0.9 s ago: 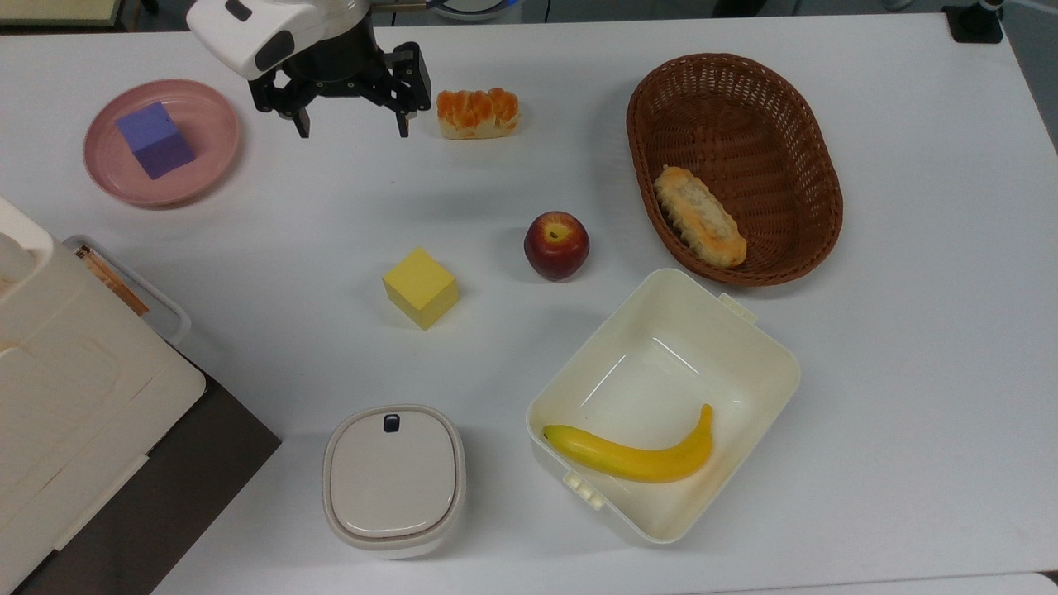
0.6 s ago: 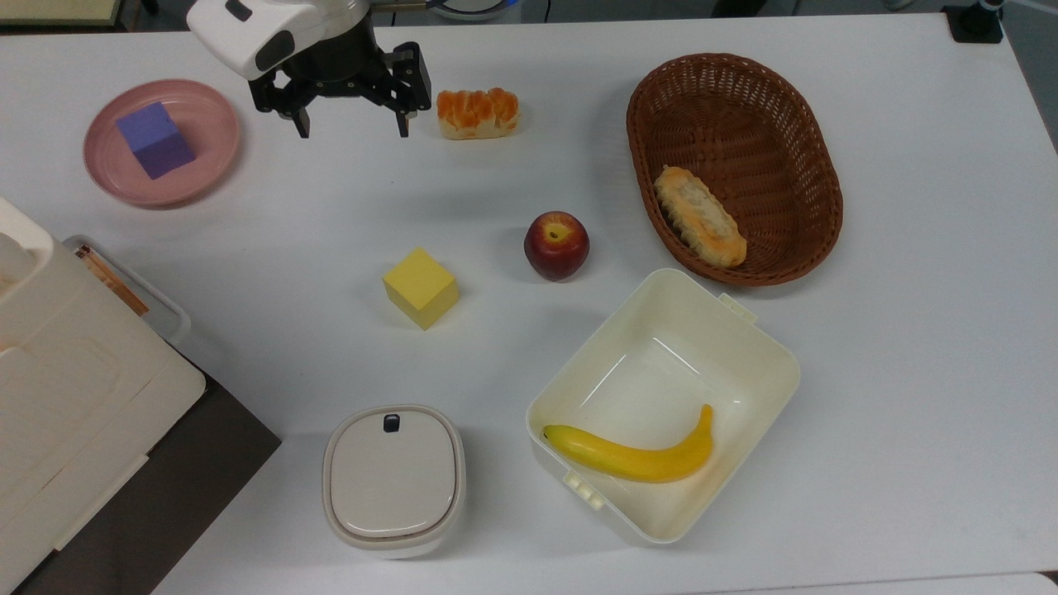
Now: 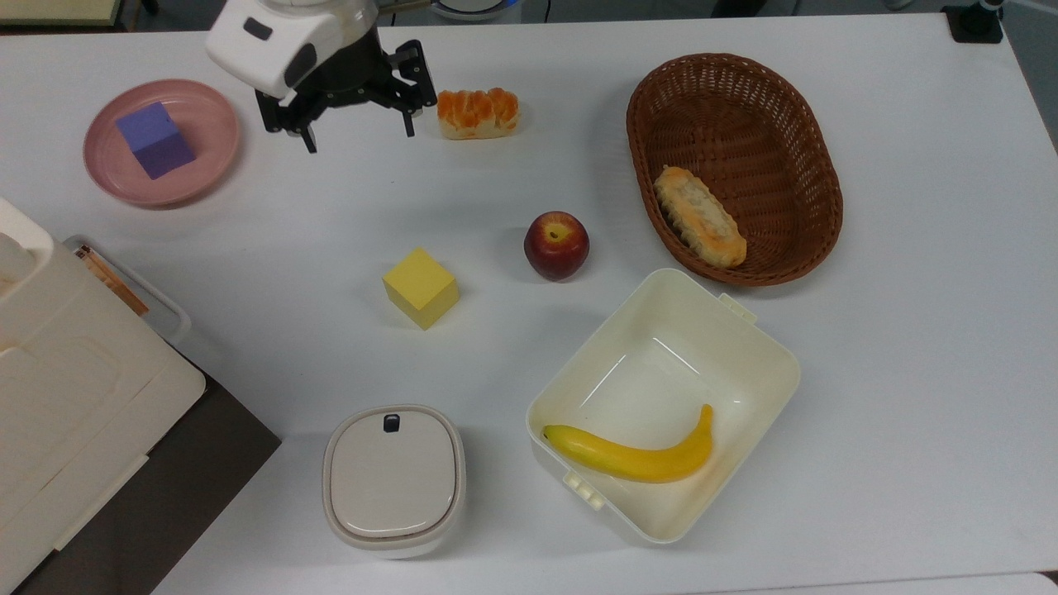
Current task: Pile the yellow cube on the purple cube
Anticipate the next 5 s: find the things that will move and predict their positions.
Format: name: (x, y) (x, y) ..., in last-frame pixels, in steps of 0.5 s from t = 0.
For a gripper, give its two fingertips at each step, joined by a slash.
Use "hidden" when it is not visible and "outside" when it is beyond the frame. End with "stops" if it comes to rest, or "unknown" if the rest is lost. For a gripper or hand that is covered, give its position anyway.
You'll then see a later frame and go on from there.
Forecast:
yellow cube: (420, 288) (420, 288) (420, 288) (420, 288) (400, 262) (306, 194) (220, 131) (156, 71) (128, 69) (135, 99) (140, 113)
gripper: (316, 144)/(405, 130) (348, 207)/(422, 172) (370, 269)/(432, 231) (398, 308)/(445, 278) (388, 281)/(427, 260) (288, 198)/(339, 186) (203, 148)/(255, 141) (133, 70)/(182, 66) (108, 73)/(153, 71) (112, 106)/(155, 105) (91, 102)/(163, 101)

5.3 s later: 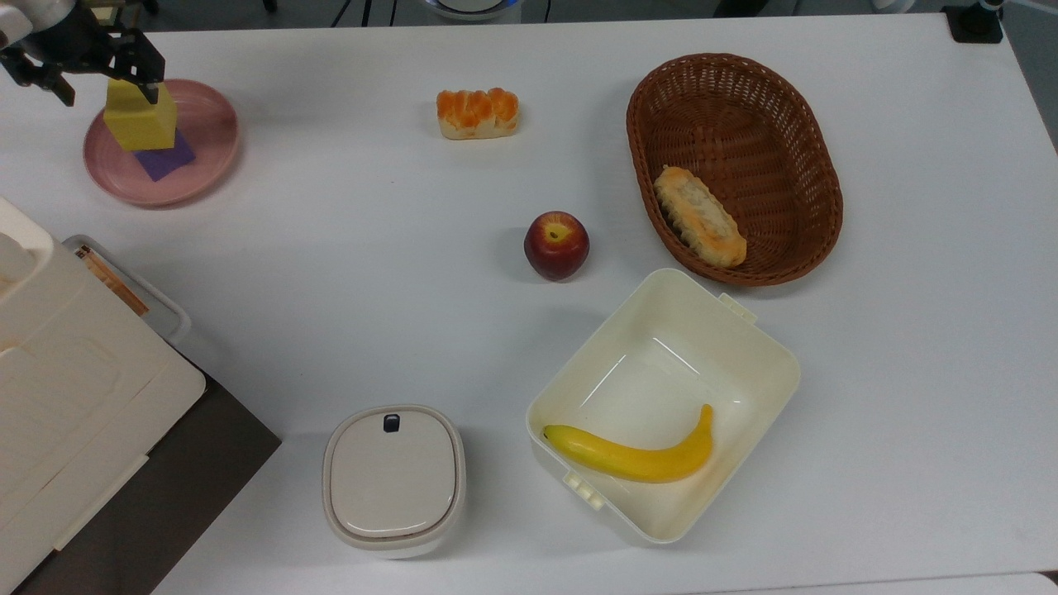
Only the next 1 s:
gripper: (79, 101)/(155, 100) (116, 96)/(201, 92) (223, 107)/(315, 97)

